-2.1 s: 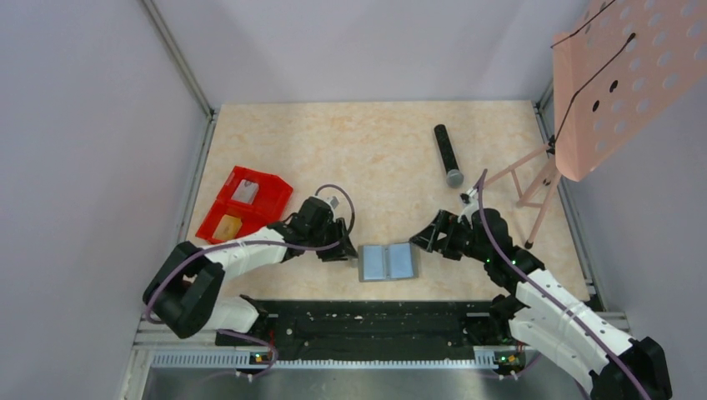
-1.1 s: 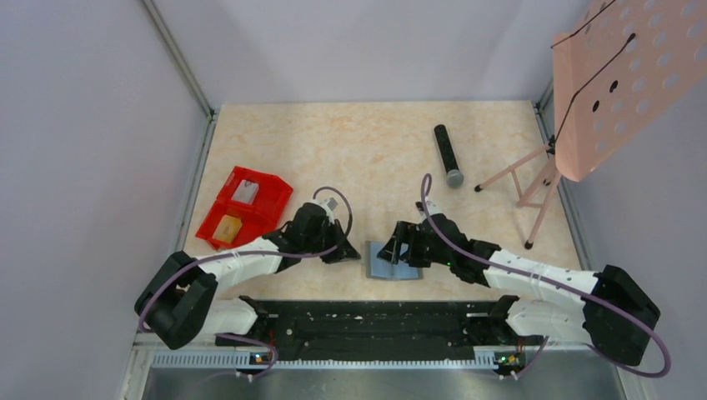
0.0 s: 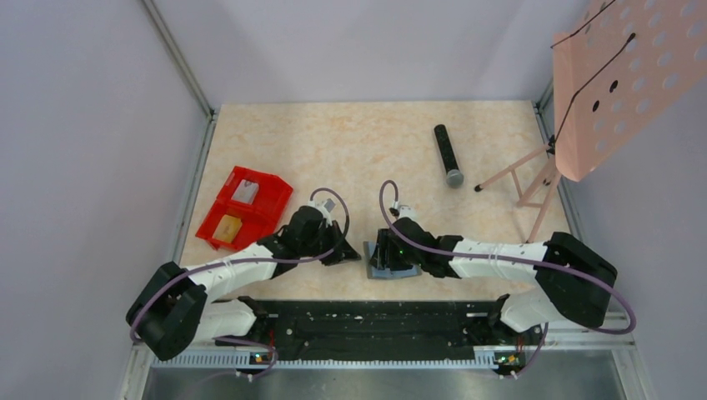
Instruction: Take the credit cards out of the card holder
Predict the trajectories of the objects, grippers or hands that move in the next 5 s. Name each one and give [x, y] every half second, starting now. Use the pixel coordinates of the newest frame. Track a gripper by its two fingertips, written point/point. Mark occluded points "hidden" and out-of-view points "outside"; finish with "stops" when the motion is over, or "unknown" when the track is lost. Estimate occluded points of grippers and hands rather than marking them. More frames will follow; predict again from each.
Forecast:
robot's right gripper: [371, 262]/[384, 262] [371, 261]/[382, 261] [372, 261]/[382, 261] [374, 259]/[385, 259] [375, 257]/[388, 257] [378, 256]/[388, 256] [386, 255]/[395, 255] [394, 251]/[406, 251] [377, 252]/[384, 252] [364, 265]/[367, 265] [368, 261]/[372, 261]

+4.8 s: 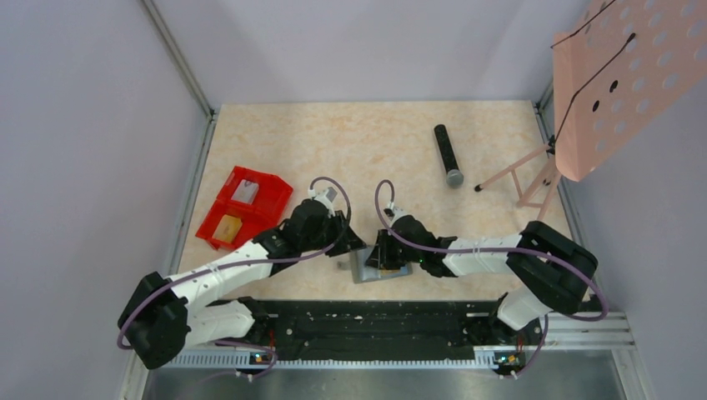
yellow credit card: [388, 261] [390, 260] [389, 260] [389, 260] [389, 260] [388, 259] [380, 258] [368, 256] [365, 260] [368, 268] [365, 251]
robot's left gripper: [362, 246]/[366, 245] [371, 257]/[373, 257] [374, 259]/[376, 259] [374, 259]/[380, 257] [380, 260]/[385, 259] [383, 259]/[384, 259] [379, 258]/[379, 258] [361, 255]/[361, 255] [360, 261]/[360, 261] [365, 269]/[365, 269] [348, 250]/[357, 253]
robot's right gripper: [366, 263]/[369, 263] [381, 254]/[385, 254] [393, 260]/[397, 260] [395, 262]/[398, 262] [395, 262]/[398, 262] [396, 262]/[399, 262] [396, 261]/[399, 261] [396, 262]/[400, 262] [379, 255]/[387, 249] [374, 261]/[377, 258] [374, 246]/[374, 246]

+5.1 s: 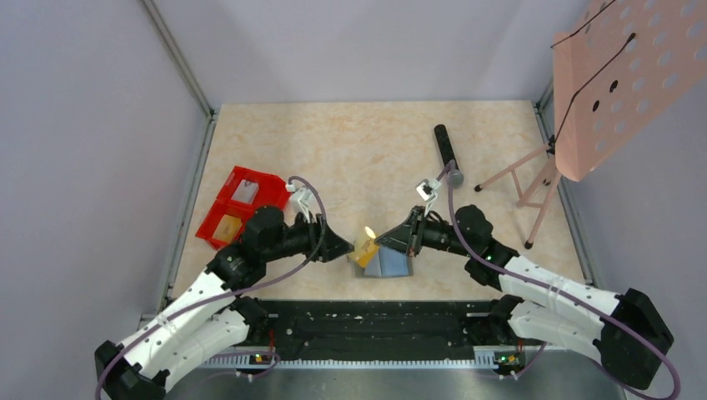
yellow credit card: [363, 246] [368, 233] [371, 231] [373, 228] [372, 225] [345, 215] [287, 196] [244, 205] [228, 224] stops
robot's left gripper: [345, 244]/[354, 247] [347, 239]/[354, 239] [354, 233]/[358, 232] [359, 236]/[362, 235] [360, 235]/[360, 235] [344, 223]/[344, 223] [281, 190]/[281, 190] [242, 208]/[242, 208] [223, 221]/[223, 221] [220, 226]/[220, 226] [221, 226]/[221, 226]
robot's right gripper: [376, 239]/[376, 239] [380, 229]/[380, 229] [384, 228]/[384, 228] [389, 224]/[389, 224] [388, 225]/[388, 225] [393, 224]/[398, 229] [395, 230]/[404, 235] [394, 238]/[408, 242] [390, 242]/[407, 243] [388, 240]/[406, 240] [385, 238]/[403, 237]

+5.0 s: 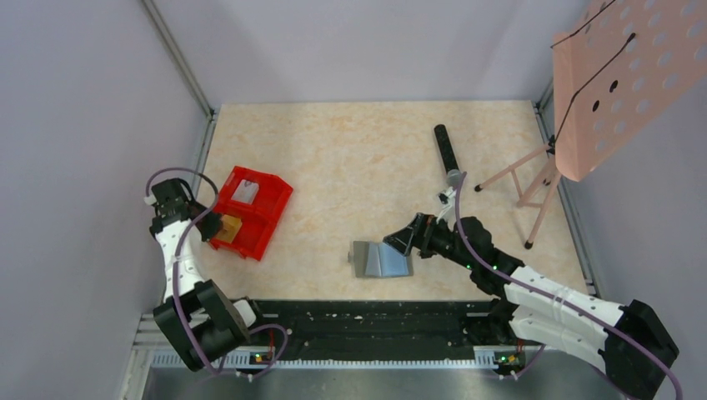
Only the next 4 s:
robot's left gripper: [221, 227]/[221, 227] [220, 226]/[220, 226] [219, 228]/[219, 228] [218, 231]/[219, 229] [217, 231]/[219, 229] [217, 223]/[219, 220] [244, 201]/[267, 184] [283, 201]/[308, 196] [303, 223]/[324, 224]
robot's right gripper: [385, 238]/[403, 237] [387, 235]/[405, 234] [389, 234]/[408, 233] [389, 234]/[408, 233] [390, 233]/[409, 233] [390, 234]/[408, 234] [394, 228]/[416, 227] [407, 225]/[432, 222] [417, 221]/[440, 219]

